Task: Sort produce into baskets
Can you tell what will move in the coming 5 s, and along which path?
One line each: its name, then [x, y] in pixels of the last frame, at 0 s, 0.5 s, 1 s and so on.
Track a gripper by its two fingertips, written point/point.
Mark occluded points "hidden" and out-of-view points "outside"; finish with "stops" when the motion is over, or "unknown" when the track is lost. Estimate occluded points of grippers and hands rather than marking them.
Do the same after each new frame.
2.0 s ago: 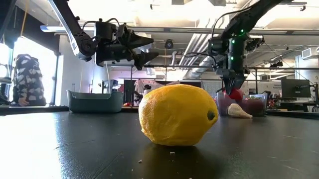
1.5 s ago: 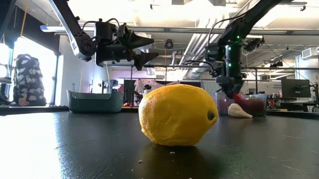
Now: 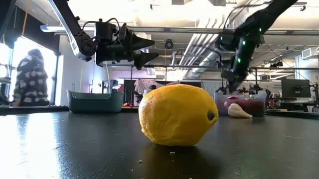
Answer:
yellow lemon: [177, 115] [177, 115] [177, 115] [177, 115] [177, 115] [177, 115] [177, 115] [177, 115] [177, 115] [180, 105] [178, 82]
robot's left gripper: [159, 54]/[155, 44] [163, 47]/[157, 37] [167, 33]/[166, 32] [162, 45]/[162, 45] [135, 28]/[132, 26] [139, 50]/[118, 36] [169, 74]/[138, 57] [173, 99]/[138, 88] [173, 114]/[135, 111] [171, 112]/[144, 111] [173, 73]/[169, 70]
robot's right gripper: [232, 94]/[232, 94] [213, 75]/[213, 75] [201, 71]/[201, 71] [204, 78]/[204, 78] [205, 78]/[205, 78] [205, 81]/[205, 81] stops

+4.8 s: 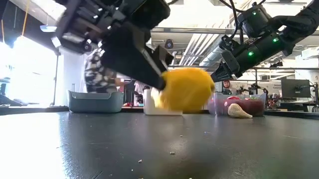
yellow lemon: [184, 90] [168, 71] [160, 87] [166, 98] [166, 98] [167, 99] stops
robot's left gripper: [174, 91]/[164, 88] [163, 69]/[165, 69] [157, 84]/[158, 85] [163, 93]/[162, 95] [161, 94]/[161, 97] [161, 89]/[161, 89] [167, 92]/[167, 93] [168, 86]/[168, 86] [154, 61]/[154, 61] [143, 52]/[143, 52] [143, 51]/[143, 51]
robot's right gripper: [206, 82]/[206, 82] [206, 82]/[206, 82] [206, 83]/[206, 83] [207, 83]/[207, 83] [202, 74]/[202, 74] [200, 67]/[200, 67] [200, 67]/[200, 67] [205, 77]/[206, 77] [232, 87]/[236, 88] [247, 107]/[251, 104] [244, 117]/[247, 116]

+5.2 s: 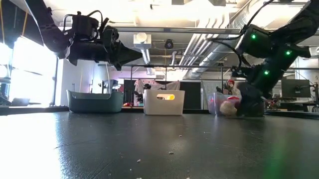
white garlic bulb: [230, 109] [215, 88] [199, 67] [189, 51] [185, 43] [181, 34] [181, 34] [181, 28] [175, 28] [164, 33] [153, 39]
robot's left gripper: [143, 55]/[143, 55] [153, 54]/[153, 53] [166, 36]/[165, 33] [174, 23]/[174, 15] [180, 25]/[183, 20] [180, 24]/[183, 20] [180, 25]/[181, 23] [178, 31]/[181, 27] [186, 27]/[187, 23] [186, 25]/[187, 23] [170, 23]/[171, 21]
robot's right gripper: [239, 115]/[239, 115] [206, 88]/[206, 88] [196, 69]/[196, 69] [193, 60]/[193, 60] [185, 47]/[185, 47] [185, 45]/[185, 45] [185, 45]/[185, 45] [184, 39]/[184, 39] [184, 36]/[184, 36] [184, 37]/[184, 38] [184, 42]/[188, 49]

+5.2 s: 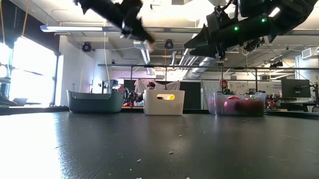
white garlic bulb: [149, 41] [105, 71] [92, 86] hidden hidden hidden hidden hidden hidden hidden hidden
robot's left gripper: [153, 41]/[155, 40] [101, 76]/[104, 77] [90, 92]/[94, 93] [85, 90]/[92, 93] [105, 86]/[108, 88] [137, 75]/[137, 75] [139, 63]/[139, 63] [138, 48]/[138, 48] [125, 41]/[125, 41] [105, 40]/[105, 40] [91, 43]/[91, 43]
robot's right gripper: [184, 47]/[189, 53] [186, 53]/[191, 59] [186, 54]/[191, 59] [187, 55]/[192, 59] [190, 63]/[193, 63] [192, 65]/[192, 65] [210, 58]/[210, 58] [234, 52]/[234, 52] [243, 52]/[243, 52] stops

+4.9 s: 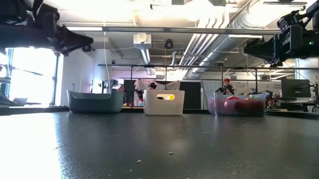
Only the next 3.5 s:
robot's left gripper: [94, 40]/[94, 40] [86, 48]/[86, 48] stops

